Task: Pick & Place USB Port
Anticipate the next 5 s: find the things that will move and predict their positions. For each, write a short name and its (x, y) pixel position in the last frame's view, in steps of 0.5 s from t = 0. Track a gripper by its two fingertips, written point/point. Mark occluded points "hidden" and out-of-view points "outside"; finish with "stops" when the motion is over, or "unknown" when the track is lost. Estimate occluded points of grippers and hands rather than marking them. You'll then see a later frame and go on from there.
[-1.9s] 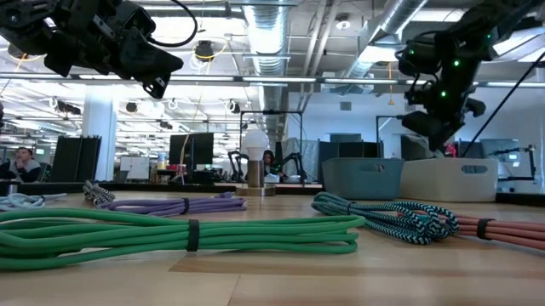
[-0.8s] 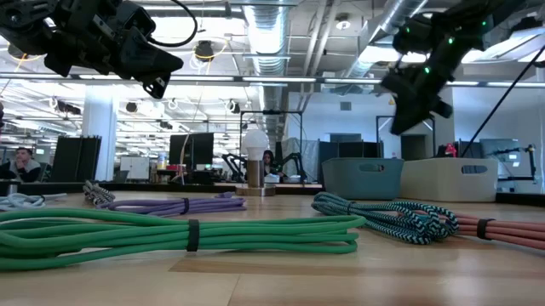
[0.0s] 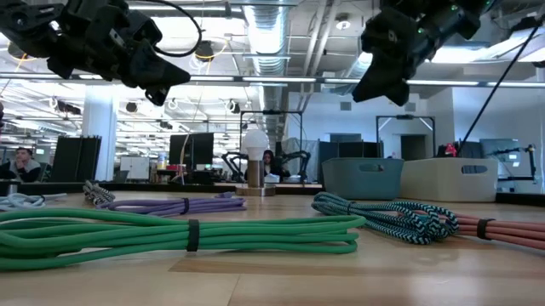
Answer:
teal and black braided cable: (385, 218) (385, 218) (385, 218) (385, 218) (386, 218) (388, 214) (367, 188) (349, 122) (343, 103) (338, 99) (338, 118)
pink USB cable: (496, 229) (496, 229) (496, 229) (496, 229) (496, 229) (516, 227) (535, 222) stops
robot's right gripper: (353, 97)/(353, 100) (326, 106)/(327, 111) (332, 126)/(340, 139) (331, 153)/(349, 171) (341, 203)/(359, 213) (348, 216)/(356, 220) (330, 195)/(330, 195) (325, 121)/(325, 121) (335, 60)/(335, 60) (327, 76)/(327, 76) (327, 117)/(327, 117)

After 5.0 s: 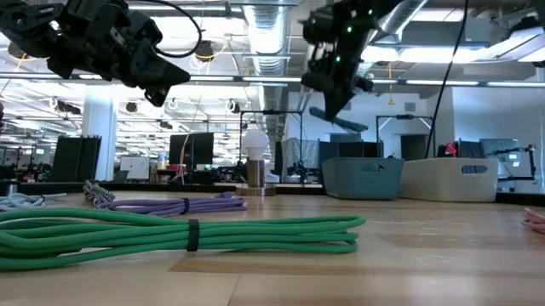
teal and black braided cable: (338, 120) (352, 152) (356, 157) hidden hidden hidden hidden hidden hidden hidden hidden
robot's right gripper: (327, 120)/(327, 120) (341, 151)/(341, 151) (346, 156)/(346, 156) (349, 151)/(353, 149) (364, 83)/(367, 83) (414, 36)/(415, 42) (470, 20)/(465, 29) (516, 99)/(507, 105) outside outside/(510, 160) outside/(508, 170)

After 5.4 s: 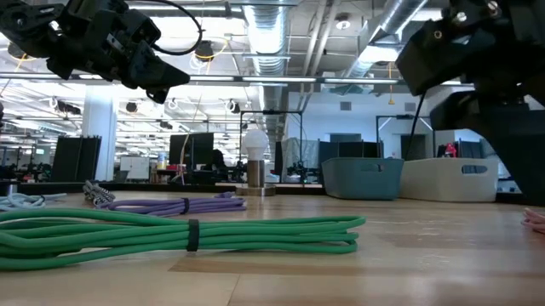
pink USB cable: (538, 221) (540, 226) (524, 235) (518, 234) (518, 236) (518, 235) (509, 227) (495, 191) (477, 118) (457, 82) (448, 88)
robot's right gripper: outside/(542, 197) outside outside outside outside outside outside (543, 206)/(543, 206) (454, 107)/(454, 107) (443, 80)/(443, 80) (445, 84)/(445, 84)

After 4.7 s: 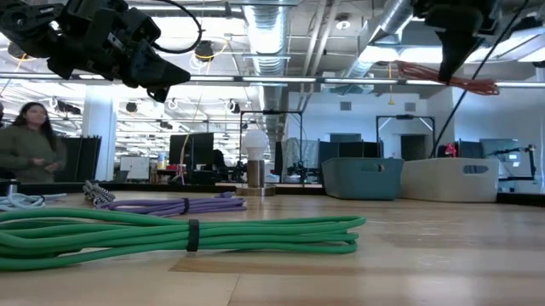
pink USB cable: (448, 79) (448, 94) (443, 127) (445, 150) hidden hidden hidden hidden hidden hidden hidden
robot's right gripper: (443, 79)/(443, 79) (442, 94)/(442, 94) (438, 128)/(438, 128) (440, 154)/(440, 154) (437, 166)/(437, 166) (433, 184)/(433, 184) (427, 186)/(432, 184) (426, 184)/(432, 182) (418, 158)/(424, 157) (414, 140)/(419, 141) (376, 108)/(379, 113)

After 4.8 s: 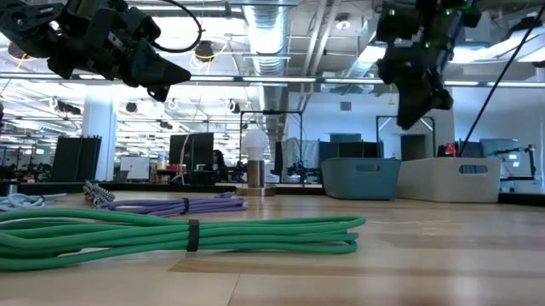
black and white braided cable: (98, 195) (98, 195) (98, 195) (98, 195) (98, 195) (98, 195) (98, 195) (95, 196) (87, 192) (83, 193) (161, 153)
light blue cable: (26, 202) (26, 202) (26, 202) (26, 202) (26, 202) (26, 202) (26, 202) (26, 202) (29, 202) (37, 201) (37, 201)
robot's left gripper: (189, 77)/(189, 76) (191, 74)/(190, 73) (184, 73)/(181, 70) (125, 116)/(119, 110) (135, 112)/(129, 110) (125, 159)/(108, 157) (108, 184)/(85, 181) (97, 200)/(72, 197) (90, 202)/(82, 202) (89, 201)/(87, 201) (175, 151)/(174, 151)
robot's right gripper: (399, 125)/(402, 129) (343, 75)/(345, 82) (336, 66)/(338, 73) (340, 71)/(341, 77) (338, 75)/(340, 81) (338, 82)/(340, 86) (343, 88)/(346, 92) (345, 89)/(347, 93) (345, 89)/(347, 93) (345, 89)/(347, 93) (367, 108)/(370, 109)

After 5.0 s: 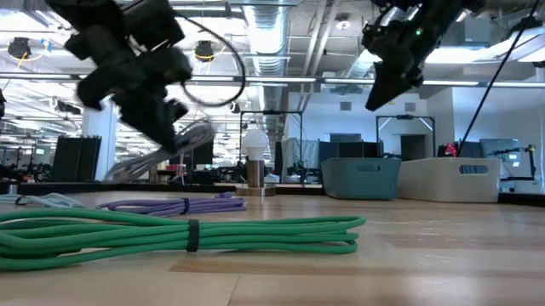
black and white braided cable: (161, 153) (233, 115) (272, 112) (304, 119) (336, 126) (337, 128) (339, 145) hidden hidden hidden hidden
robot's left gripper: (175, 151)/(174, 151) (247, 103)/(247, 103) (305, 95)/(306, 95) (333, 97)/(333, 97) (343, 116)/(344, 115) (345, 120)/(346, 120) (346, 145)/(348, 143) (346, 136)/(351, 132) (348, 103)/(354, 96) (313, 40)/(310, 34) (211, 41)/(207, 35)
robot's right gripper: (367, 108)/(370, 109) (399, 76)/(399, 77) (441, 48)/(441, 49) (458, 61)/(458, 62) stops

